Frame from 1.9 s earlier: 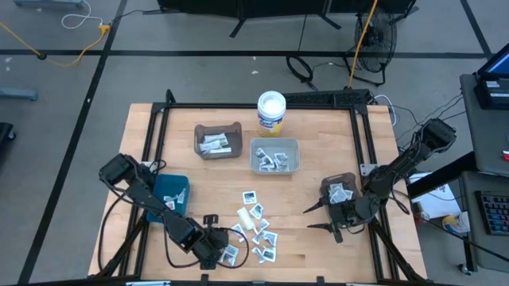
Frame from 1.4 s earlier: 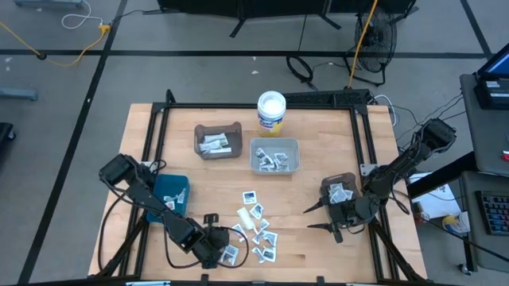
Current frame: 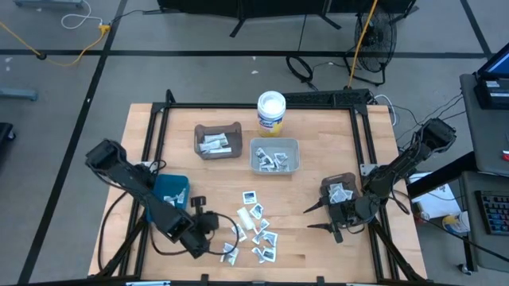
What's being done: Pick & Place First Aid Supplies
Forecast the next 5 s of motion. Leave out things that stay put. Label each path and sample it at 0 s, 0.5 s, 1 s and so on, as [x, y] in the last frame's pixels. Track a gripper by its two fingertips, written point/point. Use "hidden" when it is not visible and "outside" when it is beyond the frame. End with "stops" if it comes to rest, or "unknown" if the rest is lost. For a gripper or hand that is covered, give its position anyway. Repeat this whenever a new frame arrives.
robot's left gripper: [215, 222]/[215, 222] [193, 202]/[193, 202] [175, 197]/[175, 197] [172, 200]/[172, 200] [174, 198]/[176, 201] [181, 196]/[185, 204] [226, 226]/[225, 234] [233, 238]/[231, 248] [235, 246]/[232, 256] stops

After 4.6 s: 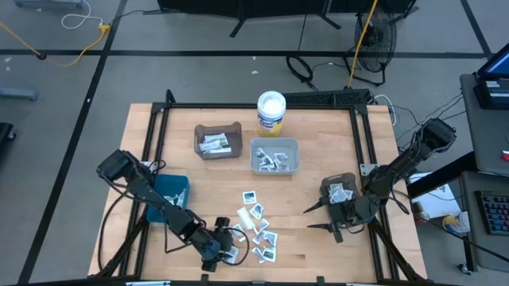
white sachet with dark print: [231, 250] [235, 253] [238, 238] hidden hidden hidden hidden [240, 224] [240, 224] hidden hidden
robot's left gripper: [234, 245]/[231, 256] [234, 245]/[231, 255] [233, 234]/[232, 244] [226, 229]/[225, 239] [222, 230]/[220, 240] [222, 227]/[220, 237] [223, 226]/[220, 238] [225, 225]/[225, 238] [223, 221]/[221, 242] [218, 220]/[215, 237] [222, 223]/[219, 235]

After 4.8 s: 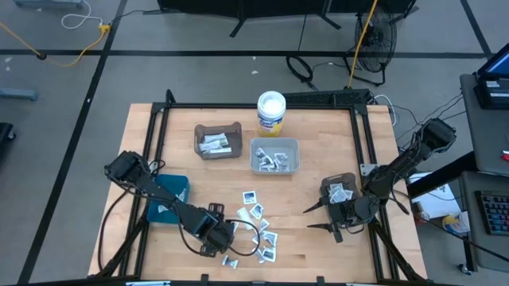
robot's left gripper: [221, 223]/[219, 236] [222, 224]/[220, 232] [221, 227]/[221, 230] [219, 226]/[219, 227] [209, 213]/[209, 214] [179, 186]/[179, 186] [159, 187]/[159, 187] [164, 187]/[164, 189] [166, 183]/[168, 190] [189, 188]/[194, 198] [233, 203]/[234, 216]

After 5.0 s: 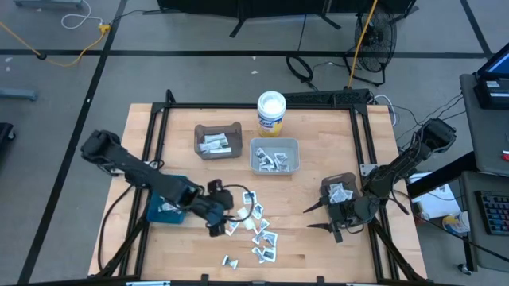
robot's left gripper: [233, 203]/[234, 216] [236, 210]/[237, 226] [234, 214]/[236, 230] [232, 218]/[234, 231] [233, 220]/[234, 226] [233, 220]/[233, 224] [230, 218]/[231, 222] [225, 218]/[225, 222] [229, 214]/[229, 225] [232, 211]/[238, 228] [231, 215]/[237, 230]

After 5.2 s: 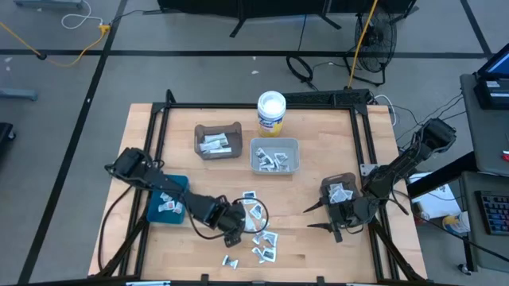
robot's left gripper: [231, 218]/[236, 232] [229, 223]/[231, 237] [228, 223]/[229, 232] [229, 225]/[229, 228] [224, 225]/[224, 226] [202, 206]/[202, 207] [180, 189]/[181, 190] [169, 188]/[169, 189] [167, 186]/[169, 189] [168, 182]/[172, 189] [201, 180]/[205, 191]
robot's right gripper: [307, 225]/[303, 212] [307, 225]/[303, 212] [307, 225]/[303, 212] [307, 225]/[303, 212] [307, 225]/[303, 212] [307, 225]/[304, 212] [307, 225]/[304, 212] [307, 225]/[304, 212] [307, 225]/[304, 212] [307, 225]/[304, 213] [294, 219]/[291, 206]

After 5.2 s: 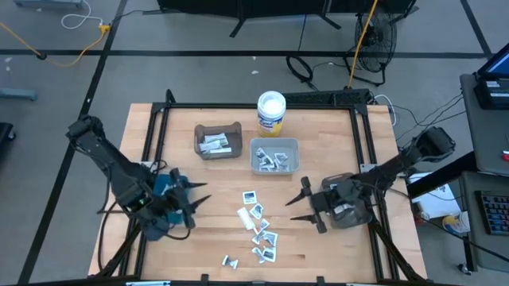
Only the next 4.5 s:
square white packet: [250, 197] [250, 197] [250, 197] hidden hidden hidden hidden [262, 215] stops
robot's left gripper: [208, 184]/[212, 195] [221, 190]/[223, 201] [220, 191]/[221, 202] [213, 190]/[215, 201] stops
robot's right gripper: [290, 218]/[286, 205] [272, 204]/[268, 191] [252, 202]/[250, 191] [246, 201]/[245, 189] [245, 203]/[245, 192] [246, 202]/[247, 194] [253, 203]/[254, 196] [266, 205]/[268, 195] [279, 207]/[280, 196] [286, 213]/[288, 199]

